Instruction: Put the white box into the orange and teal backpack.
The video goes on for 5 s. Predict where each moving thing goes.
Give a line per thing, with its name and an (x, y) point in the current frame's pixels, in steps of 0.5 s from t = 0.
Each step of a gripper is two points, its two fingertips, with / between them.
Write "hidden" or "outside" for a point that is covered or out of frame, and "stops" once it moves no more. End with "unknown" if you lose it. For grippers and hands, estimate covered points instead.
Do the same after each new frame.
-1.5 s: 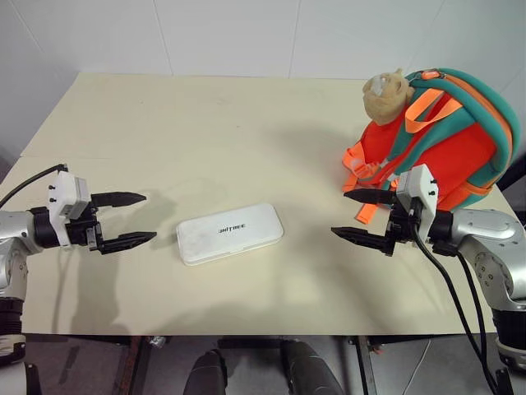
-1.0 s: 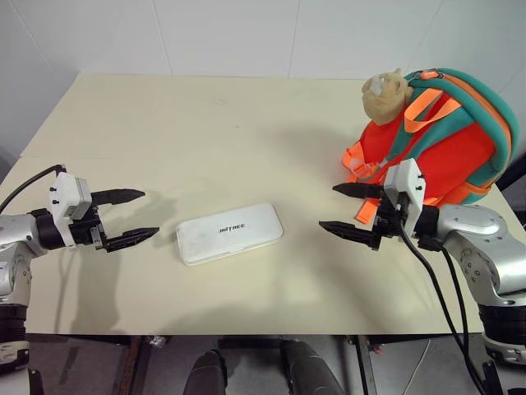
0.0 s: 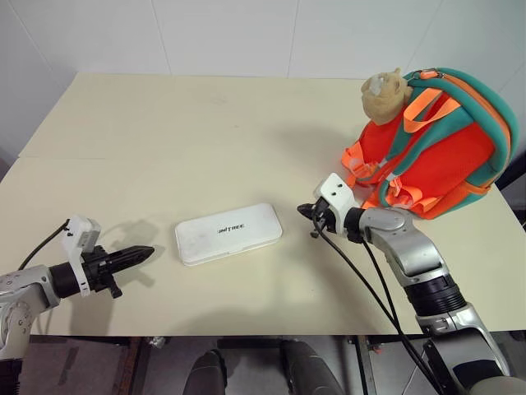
white box: (229, 234) (231, 237) (233, 241) (238, 247) (241, 251) (244, 255) (244, 255) (244, 255) (244, 255) (249, 253) (253, 251)
left gripper: (153, 248)/(155, 250) (163, 245)/(164, 248) (173, 242)/(174, 246) (185, 243)/(185, 247) (183, 255)/(184, 258) (182, 267)/(183, 270) (154, 234)/(170, 248) (166, 229)/(179, 237) (182, 249)/(189, 248) (196, 256)/(205, 249) (200, 255)/(208, 249)
right gripper: (298, 206)/(297, 209) (295, 217)/(293, 221) (291, 229)/(289, 233) (292, 241)/(290, 245) (302, 244)/(300, 247) (312, 246)/(311, 249) (322, 228)/(313, 253) (319, 218)/(305, 249) (314, 220)/(300, 250) (313, 215)/(300, 245) (316, 213)/(302, 244)

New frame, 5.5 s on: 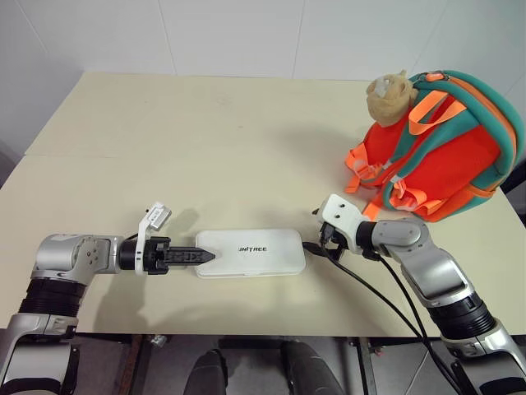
white box: (250, 253) (245, 241) (238, 219) (238, 200) (240, 200) (233, 201) (221, 198) (205, 190) (190, 182) (173, 170) (156, 159)
orange and teal backpack: (437, 146) (437, 146) (437, 146) (437, 146) (437, 146) (437, 145) (421, 148) (379, 160) (356, 179) (342, 197) (328, 216)
tan plush keychain: (387, 98) (387, 98) (387, 98) (387, 98) (387, 98) (387, 96) (365, 102) (309, 121) (289, 158) (281, 193) (272, 229)
left gripper: (207, 262)/(216, 256) (211, 246)/(217, 241) (204, 224)/(209, 218) (203, 210)/(208, 203) (206, 210)/(211, 204) (200, 213)/(205, 206) (189, 210)/(193, 204) (175, 202)/(179, 194) (155, 193)/(159, 190) (134, 182)/(136, 183) (113, 170)/(113, 176)
right gripper: (311, 212)/(299, 243) (318, 206)/(302, 236) (337, 192)/(313, 218) (389, 175)/(356, 192) (415, 149)/(379, 161) (404, 137)/(374, 145) (374, 141)/(358, 146) (309, 155)/(300, 161) (304, 192)/(297, 201) (309, 226)/(302, 235) (313, 260)/(307, 270)

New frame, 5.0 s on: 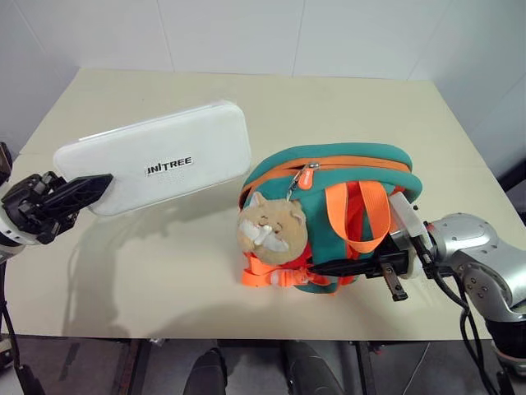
white box: (156, 159) (175, 184) (230, 191) hidden hidden hidden hidden hidden hidden hidden hidden
orange and teal backpack: (328, 216) (328, 213) (326, 208) (326, 204) (328, 204) (327, 204) (328, 204) (327, 200) (330, 199) (332, 204) (332, 207)
tan plush keychain: (272, 229) (273, 228) (269, 219) (268, 209) (267, 208) (267, 208) (267, 205) (272, 197) (278, 196) (282, 206) (275, 208)
left gripper: (113, 170)/(113, 176) (130, 182)/(132, 196) (181, 175)/(183, 195) (246, 171)/(245, 190) (279, 177)/(277, 196) (256, 168)/(255, 199) (207, 151)/(215, 194) (216, 143)/(226, 190) (261, 164)/(268, 214) (278, 180)/(284, 228) (269, 183)/(273, 227)
right gripper: (313, 260)/(307, 270) (310, 255)/(304, 265) (307, 249)/(301, 258) (304, 245)/(298, 254) (302, 244)/(297, 252) (301, 243)/(296, 251) (299, 241)/(295, 250) (305, 234)/(300, 241) (310, 230)/(307, 239) (308, 237)/(304, 246) (309, 241)/(305, 250)

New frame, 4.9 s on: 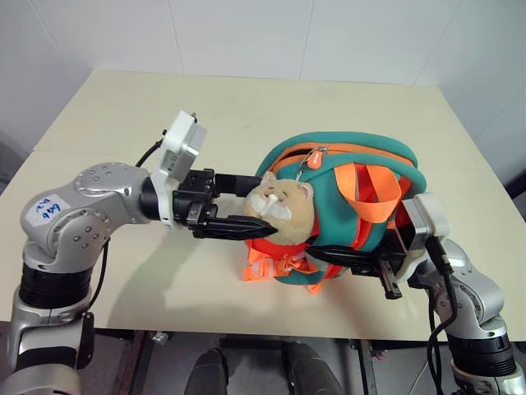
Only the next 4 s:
orange and teal backpack: (332, 207) (330, 208) (327, 208) (325, 209) (319, 209) (313, 209) (308, 206) stops
tan plush keychain: (279, 209) (261, 202) (237, 191) (203, 184) (184, 208) (183, 234) (198, 238) (203, 222) (211, 230)
left gripper: (274, 184)/(278, 230) (251, 179)/(254, 213) (224, 168)/(229, 195) (190, 162)/(197, 188) (175, 190)/(179, 210) (179, 218)/(180, 236) (192, 225)/(193, 239) (198, 209)/(200, 227) (178, 193)/(184, 224)
right gripper: (309, 240)/(305, 250) (308, 242)/(305, 252) (307, 243)/(305, 252) (307, 243)/(305, 253) (306, 244)/(305, 253) (306, 244)/(304, 253) (304, 242)/(303, 252) (302, 243)/(302, 257) (334, 228)/(327, 271)

